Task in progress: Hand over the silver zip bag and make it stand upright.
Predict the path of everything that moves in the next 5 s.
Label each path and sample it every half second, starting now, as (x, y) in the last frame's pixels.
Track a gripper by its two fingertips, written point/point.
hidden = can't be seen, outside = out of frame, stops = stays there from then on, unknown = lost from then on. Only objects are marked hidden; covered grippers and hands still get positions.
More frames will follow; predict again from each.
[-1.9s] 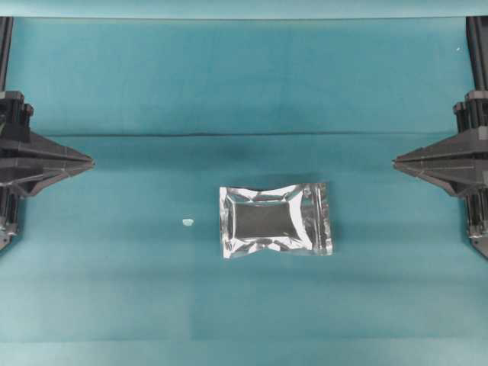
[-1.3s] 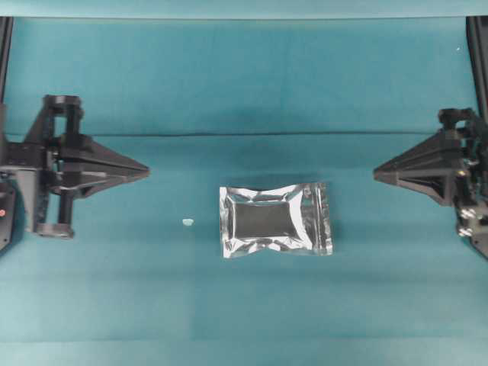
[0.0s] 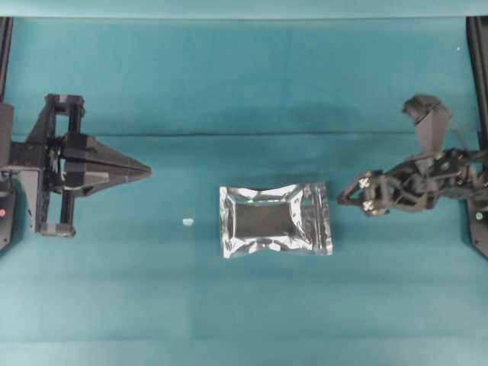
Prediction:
silver zip bag: (275, 220) (275, 220) (271, 221) (268, 222) (258, 218) (265, 216) (272, 214) (271, 210) (264, 206) (258, 207) (253, 207)
robot's left gripper: (152, 170)/(152, 170) (152, 166)/(152, 166) (152, 165)/(152, 165) (151, 165)/(151, 165) (151, 164)/(151, 164) (147, 164)/(147, 164) (132, 162)/(132, 162) (130, 167)/(130, 167) (126, 166)/(126, 166) (125, 160)/(125, 160) (128, 146)/(127, 186)
robot's right gripper: (335, 198)/(364, 194) (315, 208)/(343, 205) (290, 208)/(319, 205) (294, 211)/(310, 209) (288, 202)/(289, 201) (286, 194)/(288, 191) (284, 198)/(285, 194) (262, 197)/(262, 193) (257, 187)/(257, 183) (247, 190)/(247, 186) (245, 193)/(244, 189)

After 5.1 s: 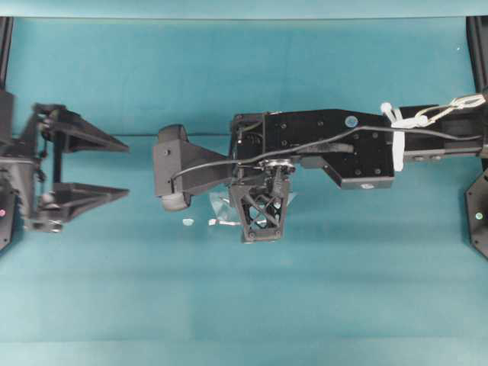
robot's left gripper: (131, 142)/(130, 194) (164, 163)/(166, 208) (206, 175)/(211, 218) (229, 186)/(234, 228) (251, 183)/(257, 225) (250, 197)/(253, 214) (250, 199)/(253, 215) (250, 201)/(253, 217) (248, 206)/(250, 221) stops
robot's right gripper: (243, 193)/(242, 189) (241, 192)/(240, 188) (237, 193)/(237, 189) (236, 195)/(236, 191) (237, 195)/(236, 192) (237, 195)/(236, 191) (237, 195)/(236, 191) (237, 220)/(234, 175) (251, 209)/(249, 151) (316, 218)/(318, 156) (354, 225)/(353, 161)

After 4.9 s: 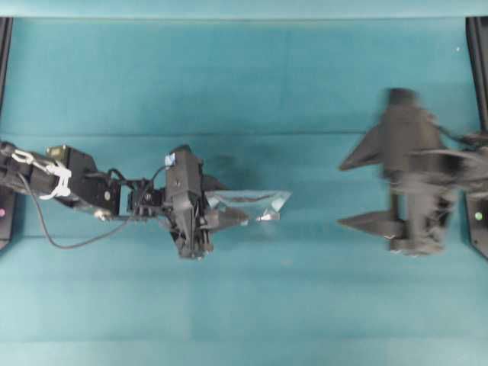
robot's right gripper: (344, 225)/(344, 161) (376, 227)/(373, 165) (385, 226)/(381, 165) stops

